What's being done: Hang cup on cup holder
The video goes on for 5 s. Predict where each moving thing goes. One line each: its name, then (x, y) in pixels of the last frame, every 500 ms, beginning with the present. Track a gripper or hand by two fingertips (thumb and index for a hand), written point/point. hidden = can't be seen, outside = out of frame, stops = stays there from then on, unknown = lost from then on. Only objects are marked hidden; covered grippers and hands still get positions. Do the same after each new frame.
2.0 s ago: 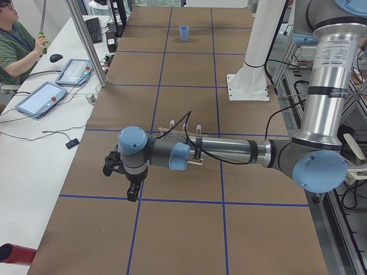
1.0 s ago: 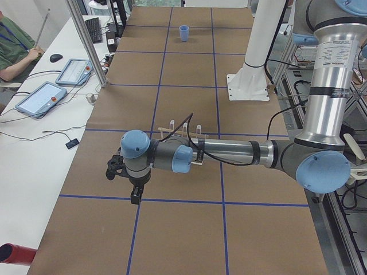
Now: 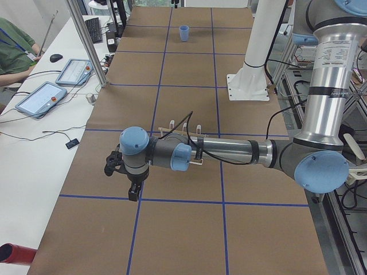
light blue cup: (184, 33) (184, 33) (184, 33) (184, 33) (183, 34) (182, 34) (178, 30) (172, 24) (171, 20) (179, 17) (184, 15)
robot's left gripper: (137, 197)/(143, 177) (135, 195)/(142, 175) (135, 195)/(142, 175) (135, 195)/(142, 175) (135, 195)/(142, 175) (135, 195)/(142, 175) (126, 184)/(135, 164) (111, 153)/(120, 135) (124, 116)/(128, 97) (142, 81)/(142, 62) (163, 54)/(160, 36)
robot's right gripper: (176, 9)/(173, 5) (179, 19)/(174, 15) (182, 24)/(176, 21) (184, 29)/(178, 26) (183, 31)/(180, 30) (181, 31)/(181, 31) (174, 29)/(174, 28) (169, 22)/(169, 22) (171, 18)/(171, 18) (179, 18)/(180, 19) (186, 20)/(186, 20)

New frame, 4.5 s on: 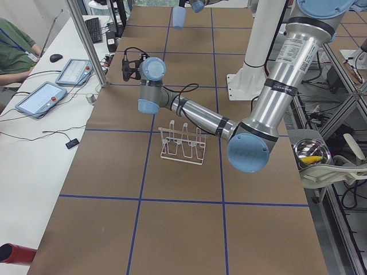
light blue cup: (179, 17) (184, 15) (189, 14) (191, 12) (192, 11) (193, 10) (193, 10) (193, 11) (192, 12) (181, 18) (171, 25)
human hand on the left: (34, 66)/(37, 68) (34, 66)/(37, 68) (34, 67)/(36, 68) (30, 68)/(33, 71) (34, 56)/(39, 60) (35, 50)/(41, 54) stops
human hand on the right: (41, 51)/(42, 56) (40, 51)/(40, 56) (40, 52)/(39, 57) (34, 53)/(34, 59) (35, 49)/(38, 54) stops
robot's left gripper: (142, 82)/(141, 63) (162, 55)/(160, 37) (171, 39)/(167, 22) (180, 33)/(175, 16) (187, 30)/(181, 13) (191, 27)/(186, 10) (192, 27)/(187, 10) (192, 23)/(188, 11) (191, 24)/(188, 11) (186, 25)/(183, 12) (171, 32)/(168, 18)
robot's right gripper: (179, 18)/(179, 19) (186, 20)/(186, 20) (189, 18)/(188, 18) (192, 17)/(192, 18) (191, 16)/(191, 17) (191, 17)/(191, 18) (191, 17)/(191, 18) (191, 16)/(190, 19) (190, 8)/(189, 23) (187, 11)/(186, 25) (172, 13)/(172, 23)

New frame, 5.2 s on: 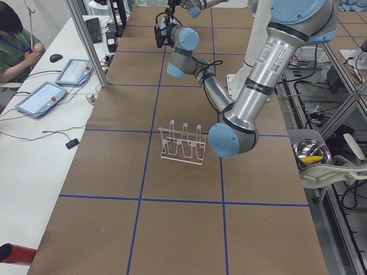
light blue cup: (167, 27) (157, 46) (148, 64) (153, 84) (158, 98) (163, 111) (167, 113) (169, 115) (171, 117) (172, 120) (173, 122)
robot's left gripper: (166, 37)/(165, 23) (154, 54)/(154, 41) (144, 67)/(146, 56) (147, 83)/(152, 74) (152, 103)/(157, 95) (157, 109)/(162, 101) (161, 112)/(166, 104) (163, 112)/(169, 105) (164, 116)/(170, 108) (166, 119)/(171, 112) (167, 122)/(172, 114)
robot's right gripper: (166, 13)/(166, 21) (158, 15)/(159, 16) (160, 12)/(159, 7) (169, 9)/(167, 3) (174, 10)/(172, 4) stops

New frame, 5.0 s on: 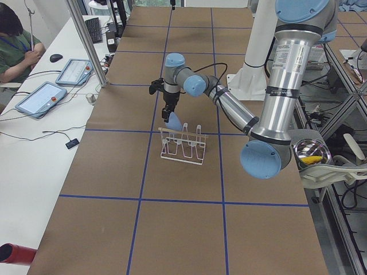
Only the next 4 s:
robot's left gripper: (167, 122)/(172, 114) (165, 120)/(172, 110) (161, 121)/(167, 110) (149, 153)/(157, 138) (156, 184)/(161, 165) (163, 198)/(166, 178) stops
robot's right gripper: (174, 11)/(173, 6) (174, 10)/(172, 5) (175, 10)/(173, 5) (178, 8)/(177, 3) (183, 4)/outside (186, 3)/outside stops

